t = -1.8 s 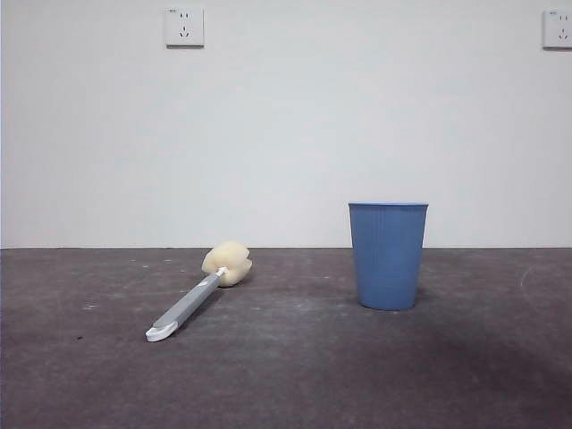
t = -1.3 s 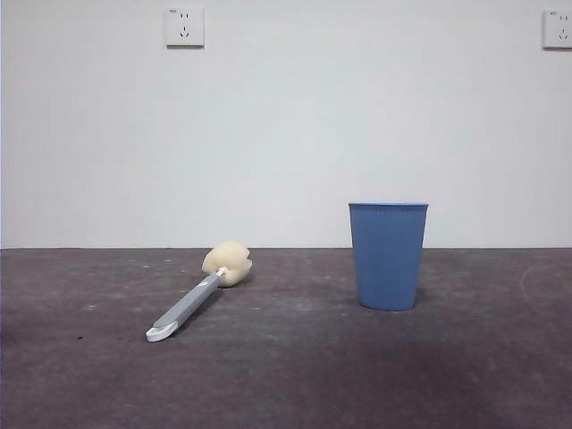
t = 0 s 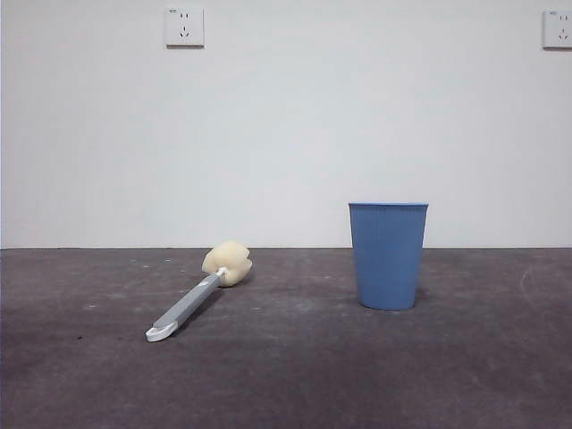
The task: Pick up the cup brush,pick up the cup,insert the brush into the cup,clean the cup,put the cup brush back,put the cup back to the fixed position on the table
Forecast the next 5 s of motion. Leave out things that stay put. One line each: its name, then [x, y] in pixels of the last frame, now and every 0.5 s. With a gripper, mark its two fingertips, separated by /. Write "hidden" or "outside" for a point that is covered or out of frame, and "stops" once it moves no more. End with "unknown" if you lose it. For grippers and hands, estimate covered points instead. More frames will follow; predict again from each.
cup brush with sponge head: [201, 290] [201, 290] [201, 290] [201, 290] [201, 290] [207, 291] [196, 221] [137, 87] [88, 36] [89, 41] [89, 41]
left gripper: outside outside [21, 68]/[62, 46] [111, 214]/[193, 200] [146, 291]/[218, 291] [160, 319]/[199, 324] [138, 241]/[160, 248] [59, 96]/[75, 103] [0, 39]/[2, 44] stops
right gripper: outside outside outside outside outside outside outside [506, 116]/[544, 150] [394, 213]/[477, 237] [357, 250]/[435, 262] [346, 259]/[417, 269]

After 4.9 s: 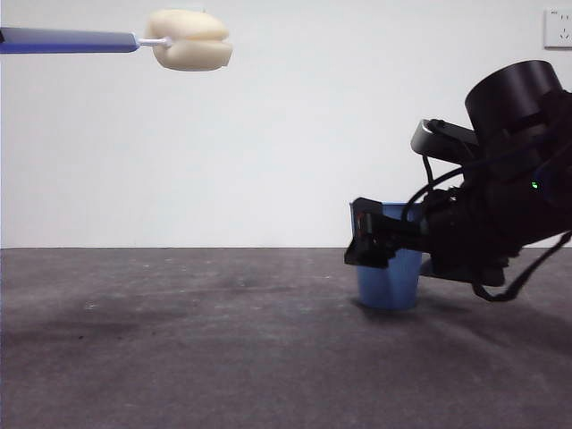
cup brush with sponge head: [89, 41] [91, 44] [128, 126] [153, 160] [196, 183] [202, 202] [169, 200] [214, 222] [214, 229] [102, 183] [130, 183]
blue plastic cup: [388, 255] [387, 252] [398, 219] [410, 191] [379, 187] [368, 187] [390, 192] [360, 193] [367, 198] [399, 182] [424, 66]
left gripper: [0, 40]/[0, 46] [0, 43]/[0, 48] [0, 129]/[16, 139] [2, 156]/[6, 166] [43, 187]/[64, 200] [67, 204]/[81, 219] [18, 199]/[23, 213] [82, 233]/[101, 247] [73, 241]/[94, 256] [0, 178]/[0, 189] [59, 197]/[73, 204]
right gripper: [346, 260]/[418, 271] [350, 249]/[412, 258] [365, 229]/[429, 212] [404, 239]/[418, 204] [385, 241]/[392, 202] [376, 246]/[382, 205] [395, 250]/[402, 209] [369, 255]/[374, 213] [376, 261]/[382, 217] [388, 232]/[408, 194] [381, 70]/[451, 65]

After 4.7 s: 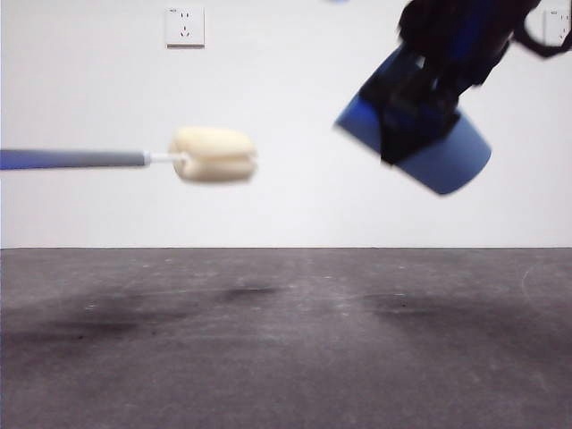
cup brush with sponge head: [97, 159] [151, 198] [168, 246] [167, 272] [166, 292] stops
blue plastic cup: [414, 123] [431, 31] [435, 30] [437, 32] [432, 41] [407, 92] [385, 217] [386, 251] [397, 253] [390, 255] [385, 257]
left gripper: [0, 162]/[0, 171] [95, 220]/[117, 225] [125, 269]/[149, 277] [117, 301]/[151, 303] [109, 319]/[159, 315] [98, 279]/[175, 263] [74, 161]/[147, 132] [63, 158]/[135, 132] [63, 158]/[135, 132] [61, 170]/[126, 137] [64, 175]/[114, 143]
right gripper: [386, 164]/[429, 132] [378, 13]/[465, 24] [383, 10]/[469, 22] [384, 11]/[471, 23] [380, 26]/[466, 37] [362, 96]/[441, 102] [349, 220]/[413, 222] [349, 252]/[412, 252] [366, 307]/[446, 303] [415, 187]/[500, 212] [476, 88]/[549, 136]

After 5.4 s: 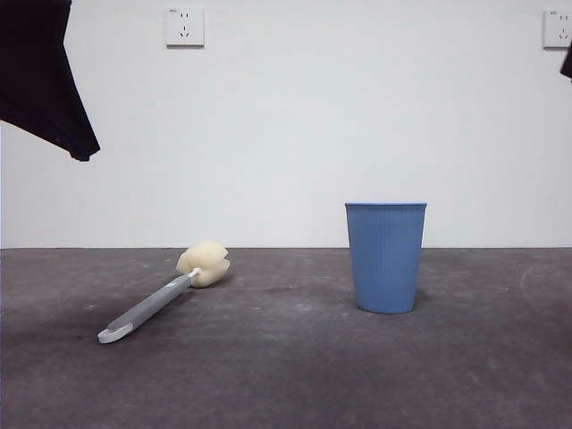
left gripper: [82, 159]/[94, 153] [106, 144]/[117, 139] outside outside outside outside outside outside outside outside outside

